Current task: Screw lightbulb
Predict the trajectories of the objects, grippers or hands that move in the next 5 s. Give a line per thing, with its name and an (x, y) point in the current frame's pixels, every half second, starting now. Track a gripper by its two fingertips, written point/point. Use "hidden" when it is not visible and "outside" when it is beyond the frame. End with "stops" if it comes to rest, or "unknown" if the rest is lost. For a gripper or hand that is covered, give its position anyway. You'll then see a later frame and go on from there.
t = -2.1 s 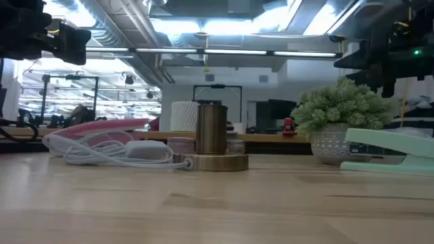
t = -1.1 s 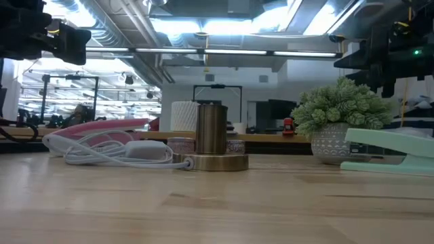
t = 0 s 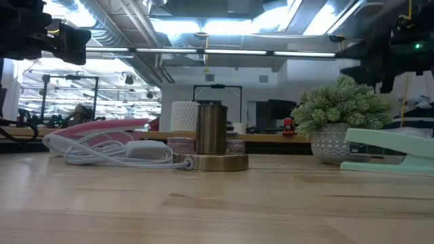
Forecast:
robot's left gripper: (88, 37)/(50, 23) (90, 37)/(53, 23) (91, 33)/(56, 21) (92, 18)/outside (92, 24)/(56, 7) (91, 38)/(55, 23) (92, 36)/(56, 21) stops
robot's right gripper: (335, 53)/(339, 69) outside/(366, 1) outside outside outside/(338, 11) (334, 9)/(344, 28) outside (406, 55)/(416, 70) outside (429, 143)/outside (414, 161)/(419, 155)

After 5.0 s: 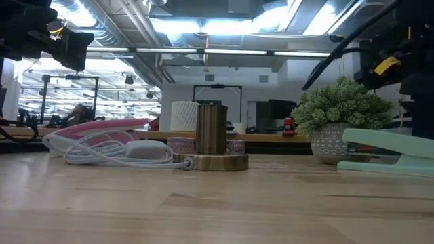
white light bulb: (410, 144) (399, 144) (388, 132) (349, 89) (297, 39) (262, 21) (236, 7) (224, 1) hidden hidden hidden
mint green stapler: (395, 152) (393, 153) (387, 153) (380, 154) stops
robot's left gripper: (91, 38)/(56, 18) (91, 38)/(56, 20) (91, 38)/(56, 20) (91, 38)/(56, 16) (91, 10)/outside outside (117, 16)/outside outside outside outside (173, 28)/outside
robot's right gripper: (414, 161)/(419, 155) (406, 175)/(416, 169) (392, 160)/(402, 159) (351, 110)/(362, 117) (271, 25)/(282, 37) (250, 19)/(263, 30) (226, 32)/(241, 43) outside outside outside (197, 18)/(199, 37)

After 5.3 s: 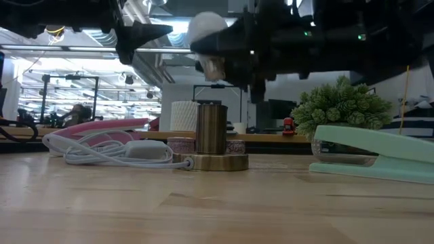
white light bulb: (209, 42) (207, 56) (205, 69) (204, 72) (204, 75) (204, 76) (203, 76) (201, 77) (205, 76) (208, 75) (209, 76)
brass lamp base: (211, 142) (211, 142) (211, 142) (211, 142) (211, 142) (211, 142) (211, 142) (212, 142) (213, 142) (218, 141) (221, 141)
robot's left gripper: (174, 25)/outside (176, 16)/outside (180, 10)/outside (181, 29)/outside (209, 50)/(214, 21) (196, 49)/(201, 26) (193, 52)/(195, 36) (193, 60)/(196, 46) (199, 59)/(202, 44) stops
robot's right gripper: (193, 52)/(197, 69) (194, 74)/(201, 86) (189, 80)/(194, 93) (189, 97)/(194, 105) (189, 98)/(194, 106) (189, 97)/(193, 105) (189, 96)/(193, 105) (189, 98)/(194, 108) (189, 97)/(194, 106) (189, 87)/(194, 99) (192, 91)/(197, 101)

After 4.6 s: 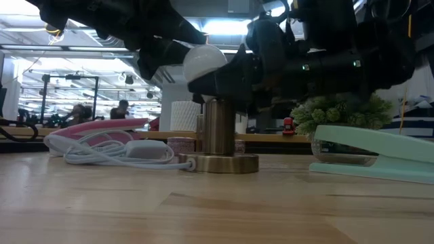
white light bulb: (208, 75) (210, 76) (207, 78) (204, 80) (202, 83) stops
brass lamp base: (219, 141) (222, 141) (213, 141) (204, 140) stops
robot's left gripper: (201, 59)/(203, 43) (201, 59)/(203, 44) (205, 52)/(207, 36) (207, 59)/(210, 45) (205, 68)/(208, 57) stops
robot's right gripper: (190, 88)/(195, 98) (192, 91)/(197, 101) (191, 87)/(195, 95) (187, 95)/(193, 101) (184, 104)/(190, 108) (178, 101)/(187, 107) (177, 105)/(189, 111) (179, 110)/(189, 118) (215, 94)/(217, 107) (231, 47)/(230, 69) (226, 27)/(228, 52)

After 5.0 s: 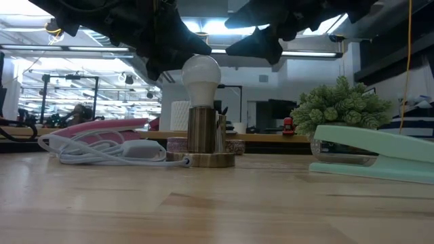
robot's left gripper: (206, 68)/(209, 56) (206, 67)/(209, 56) (206, 67)/(209, 56) (206, 67)/(209, 56) (206, 67)/(209, 56) (206, 67)/(209, 56) (206, 67)/(209, 56) (206, 66)/(209, 55) (208, 58)/(211, 46) (205, 49)/(207, 37) (175, 37)/(175, 19)
robot's right gripper: (226, 27)/(228, 52) (226, 37)/(228, 49) (225, 44)/(225, 45) (215, 58)/(215, 58) (211, 49)/(211, 49) (204, 46)/(204, 46) (205, 53)/(205, 53) (206, 56)/(206, 57) stops

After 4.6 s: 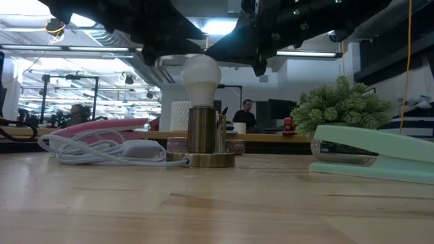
white light bulb: (201, 83) (201, 83) (201, 83) (202, 83) (203, 83) (205, 83) (206, 93) (212, 138) (158, 140) (113, 142) (110, 142)
robot's left gripper: (199, 48)/(201, 37) (168, 34)/(166, 14) (185, 50)/(185, 49) (185, 58)/(185, 58) (189, 64)/(189, 64) (191, 66)/(191, 65) (194, 59)/(194, 58) (193, 57)/(193, 57) (166, 31)/(166, 30) (47, 64)/(43, 59) (24, 123)/(5, 108)

